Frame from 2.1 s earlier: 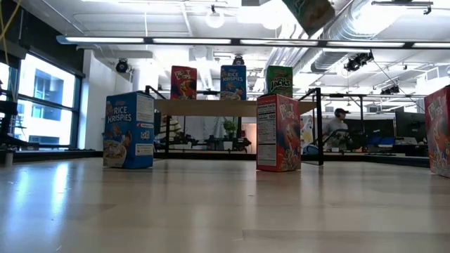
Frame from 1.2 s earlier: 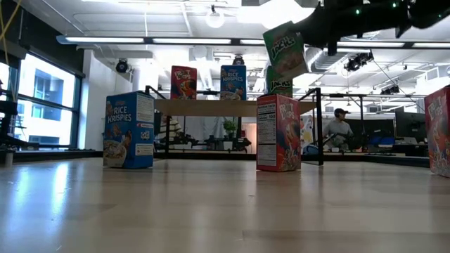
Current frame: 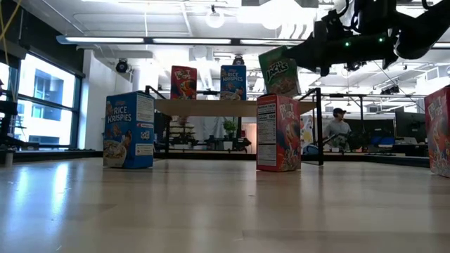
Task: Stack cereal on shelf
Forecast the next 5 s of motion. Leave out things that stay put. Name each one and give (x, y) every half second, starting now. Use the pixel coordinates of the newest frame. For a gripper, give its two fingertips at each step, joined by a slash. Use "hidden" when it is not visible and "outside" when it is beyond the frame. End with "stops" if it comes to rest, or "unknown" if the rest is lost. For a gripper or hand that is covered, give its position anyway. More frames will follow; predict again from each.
robot's right gripper: (282, 54)/(285, 59) (282, 57)/(284, 62) (282, 59)/(285, 65) (283, 61)/(286, 67) (285, 58)/(290, 66) (283, 47)/(289, 57) (284, 26)/(290, 37) (285, 23)/(292, 34) (279, 27)/(287, 37) (276, 41)/(284, 51) (277, 45)/(285, 53)

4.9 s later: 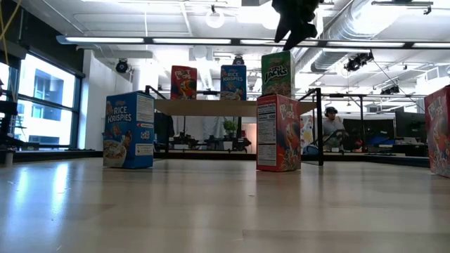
robot's right gripper: (276, 43)/(284, 52) (277, 48)/(285, 56) (280, 54)/(287, 60) (281, 58)/(286, 62) (284, 59)/(285, 62) (289, 63)/(287, 64) stops

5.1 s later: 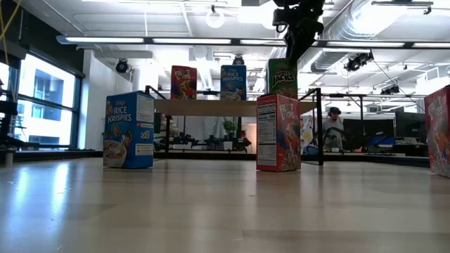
robot's right gripper: (290, 65)/(286, 66) (290, 62)/(287, 62) (295, 46)/(293, 47) (300, 26)/(304, 32) (327, 10)/(337, 24) outside outside outside outside outside outside

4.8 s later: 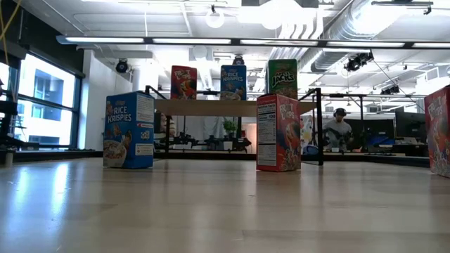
blue Rice Krispies cereal box: hidden hidden hidden hidden hidden hidden hidden (365, 16) (290, 8) (265, 11) (259, 15)
robot's right gripper: outside outside outside outside outside outside outside outside outside outside/(291, 2) (283, 2)/(283, 14)

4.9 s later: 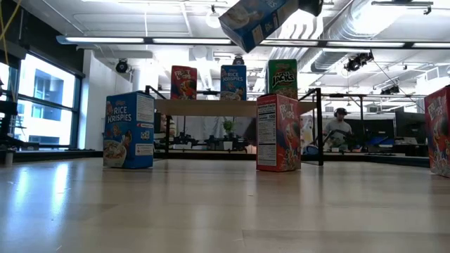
blue Rice Krispies cereal box: (259, 15) (258, 14) (259, 16) (259, 15) (256, 13) (255, 11) (255, 12) (256, 13) (255, 13) (249, 7) (245, 2)
robot's left gripper: outside outside (244, 1)/outside (247, 10)/outside (247, 8)/outside (247, 6)/outside (248, 4)/outside (247, 7)/outside stops
robot's right gripper: outside/(284, 12) (284, 4)/(281, 14) (284, 8)/(281, 17) (285, 7)/(281, 16) (281, 4)/(277, 13) (276, 1)/(273, 10) (276, 1)/(274, 10) (276, 0)/(273, 10) (276, 2)/(274, 12) outside/(269, 7) outside/(266, 1)

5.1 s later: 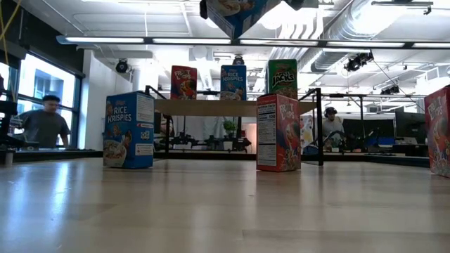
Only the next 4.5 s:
blue Rice Krispies cereal box: (244, 1) (246, 3) (247, 4) (245, 2) (238, 2) (237, 8) (233, 29) (230, 45) (231, 54) (231, 64)
robot's left gripper: (247, 10)/outside (248, 5)/outside (248, 4)/outside (245, 0)/outside outside outside (226, 25)/(229, 14) (227, 48)/(231, 39) (228, 57)/(232, 50) (227, 63)/(231, 57)
robot's right gripper: outside/(267, 1) outside/(269, 4) outside/(269, 5) outside outside outside stops

